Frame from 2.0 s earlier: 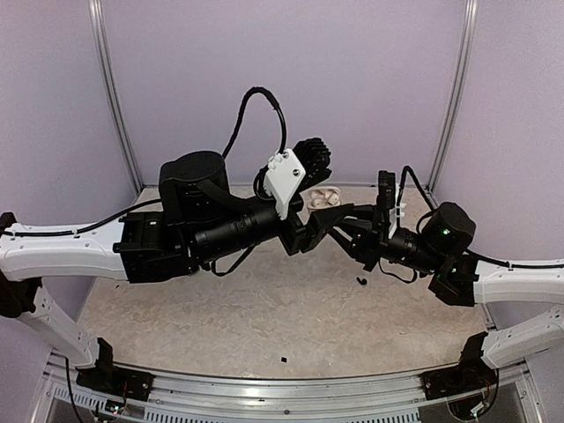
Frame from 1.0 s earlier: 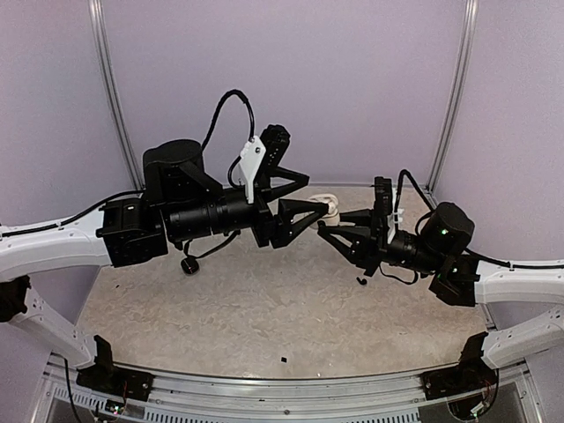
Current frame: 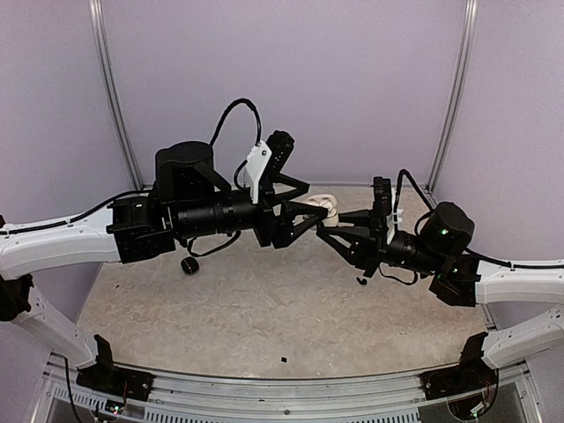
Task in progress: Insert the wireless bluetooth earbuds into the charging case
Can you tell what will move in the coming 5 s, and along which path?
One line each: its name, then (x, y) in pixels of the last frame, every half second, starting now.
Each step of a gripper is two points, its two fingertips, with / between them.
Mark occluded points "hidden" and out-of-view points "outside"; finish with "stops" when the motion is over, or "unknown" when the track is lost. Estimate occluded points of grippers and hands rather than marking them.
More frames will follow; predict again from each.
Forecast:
white charging case: (321, 211) (325, 209) (324, 211) (322, 218) (319, 226) (321, 224) (323, 215) (312, 229) (315, 234) (320, 239) (320, 237)
robot's left gripper: (307, 187)/(325, 211) (303, 184)/(322, 206) (303, 186)/(318, 215) (306, 195)/(317, 230) (313, 210)/(319, 242) (304, 208)/(317, 250) (250, 136)/(282, 139) (244, 138)/(271, 125) (219, 176)/(246, 162) (178, 212)/(205, 195) (161, 242)/(188, 226)
robot's right gripper: (319, 231)/(320, 222) (322, 228)/(324, 219) (322, 228)/(324, 220) (321, 239)/(322, 229) (319, 243)/(319, 233) (321, 228)/(323, 220) (323, 226)/(326, 223) (312, 238)/(316, 236) (320, 237)/(324, 236) (320, 244)/(327, 244) (330, 241)/(345, 241)

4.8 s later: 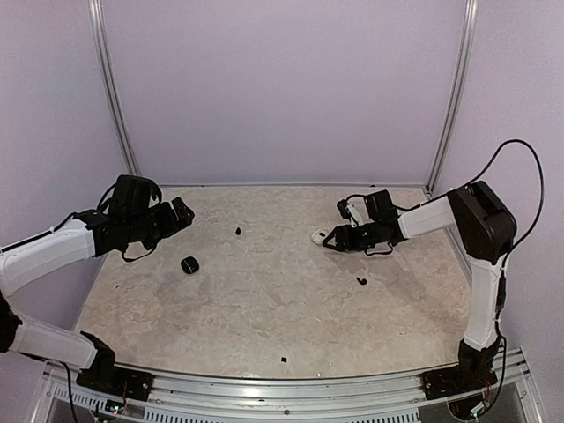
black charging case: (189, 265) (189, 265) hidden hidden hidden (267, 260) hidden hidden hidden (277, 266) (278, 243)
robot's left gripper: (164, 231)/(192, 214) (165, 254)/(190, 241) (174, 274)/(198, 266) (179, 268)/(198, 263) (196, 264)/(211, 264) (258, 253)/(272, 267) (272, 262)/(282, 283) (277, 266)/(285, 288) (277, 267)/(285, 289) (260, 247)/(279, 282) (225, 227)/(240, 253)
robot's right gripper: (325, 243)/(338, 244) (335, 228)/(350, 227) (340, 222)/(356, 219) (341, 220)/(357, 216) (342, 216)/(355, 211) (341, 219)/(350, 215) (308, 248)/(312, 243) (282, 272)/(286, 267) (277, 278)/(279, 276) (278, 271)/(280, 269) (285, 239)/(284, 233)

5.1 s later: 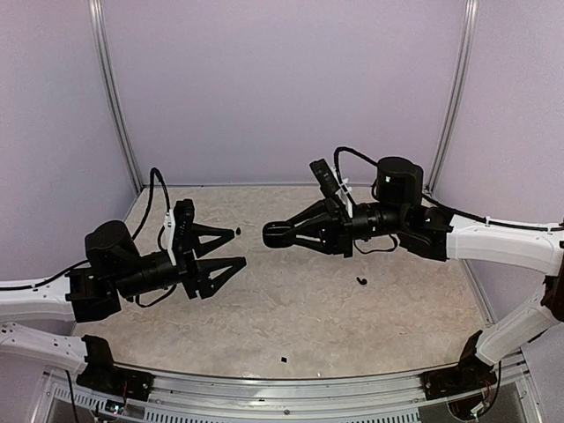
black charging case: (279, 234) (271, 232) (266, 232) (266, 232) (269, 236) (275, 244) (274, 249) (265, 248) (256, 246) (252, 246) (251, 246)
robot's left gripper: (233, 233)/(244, 260) (259, 236)/(266, 260) (263, 233)/(270, 251) (266, 229)/(273, 244) (270, 238)/(274, 247) (275, 245)/(280, 256) (279, 257)/(282, 269) (256, 246)/(260, 255) (253, 252)/(257, 260) stops
robot's right gripper: (285, 236)/(284, 229) (277, 236)/(275, 228) (273, 235)/(271, 227) (273, 236)/(271, 228) (273, 240)/(270, 222) (273, 240)/(271, 224) (280, 221)/(281, 208) (312, 218)/(315, 208) (338, 257)/(346, 253) (358, 287)/(366, 286) (353, 281)/(362, 280)

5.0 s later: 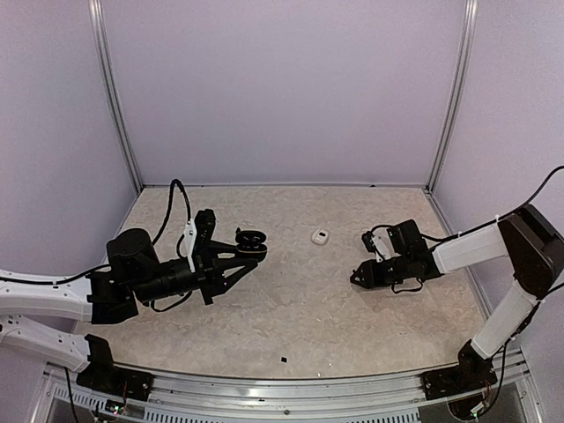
black charging case: (251, 246) (247, 241) (244, 239) (243, 238) stops
black earbud: (354, 274) (350, 268) (363, 263) (362, 262) (362, 262) (349, 277) (326, 303) (311, 327) (311, 336) stops
robot's left gripper: (251, 252)/(255, 260) (247, 247)/(251, 255) (245, 245)/(249, 253) (243, 243)/(247, 252) (242, 243)/(246, 251) (242, 243)/(246, 251) (242, 243)/(246, 251) (242, 244)/(246, 253) (243, 246)/(247, 255) (243, 246)/(247, 255) (239, 243)/(243, 252)
robot's right gripper: (352, 279)/(361, 279) (348, 268)/(359, 266) (365, 261)/(375, 261) (366, 256)/(374, 256) (361, 259)/(366, 259) (352, 258)/(357, 257) (322, 282)/(325, 280) (303, 328)/(305, 322) (315, 340)/(317, 326) (323, 339)/(327, 325) (305, 336)/(308, 323)

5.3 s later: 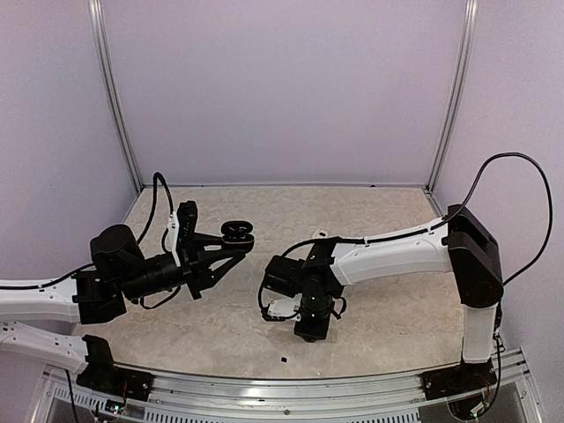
black charging case: (237, 237) (236, 235) (235, 234) (233, 230) (230, 225) (232, 233) (235, 241) (239, 246) (241, 247) (241, 245) (239, 241)
black earbud: (311, 338) hidden hidden hidden hidden (286, 199) (265, 226) (254, 241) (253, 244) (252, 242) (249, 239)
robot's left gripper: (238, 242)/(242, 251) (236, 240)/(240, 249) (236, 241)/(240, 249) (234, 237)/(238, 245) (230, 229)/(234, 238) (235, 239)/(237, 250) (239, 246)/(239, 258) (245, 250)/(245, 265) (246, 251)/(247, 266) (245, 248)/(246, 263) (243, 245)/(245, 259)
robot's right gripper: (309, 341)/(312, 329) (311, 342)/(313, 330) (309, 342)/(311, 333) (304, 331)/(306, 325) (295, 245)/(299, 238) (290, 199)/(292, 191) (262, 234)/(261, 224) (258, 247)/(256, 236) (257, 252)/(255, 240) (255, 252)/(254, 241) (253, 246)/(253, 235)

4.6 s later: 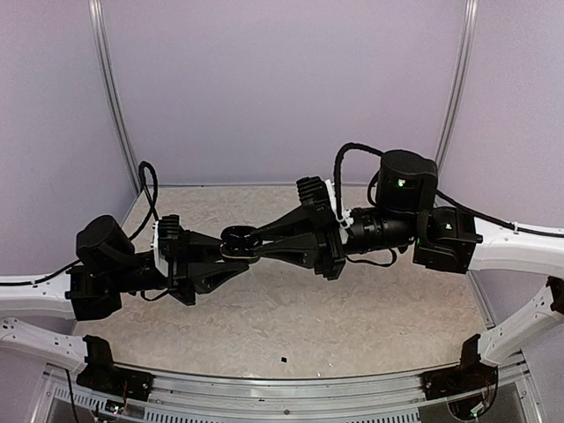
black charging case: (241, 244) (239, 240) (237, 236) (235, 233) (232, 228) (232, 229) (235, 230) (235, 229) (236, 229) (231, 217) (220, 202)
black earbud: (251, 241) (249, 238) (247, 235) (244, 232) (241, 227) (241, 227) (244, 230) (244, 230) (245, 231) (239, 218) (227, 201)
robot's left gripper: (244, 248)/(246, 263) (243, 244)/(244, 258) (241, 240)/(243, 254) (239, 236)/(241, 250) (236, 234)/(238, 247) (236, 234)/(238, 247) (238, 235)/(240, 248) (239, 234)/(241, 247) (239, 234)/(241, 246) (237, 229)/(239, 241) (222, 206)/(226, 213)
robot's right gripper: (254, 250)/(254, 239) (253, 247)/(253, 234) (252, 243)/(253, 230) (249, 242)/(251, 225) (248, 249)/(252, 223) (262, 241)/(265, 215) (255, 234)/(262, 207) (250, 234)/(257, 208) (246, 237)/(255, 207) (252, 254)/(265, 200) (285, 190)/(306, 170)

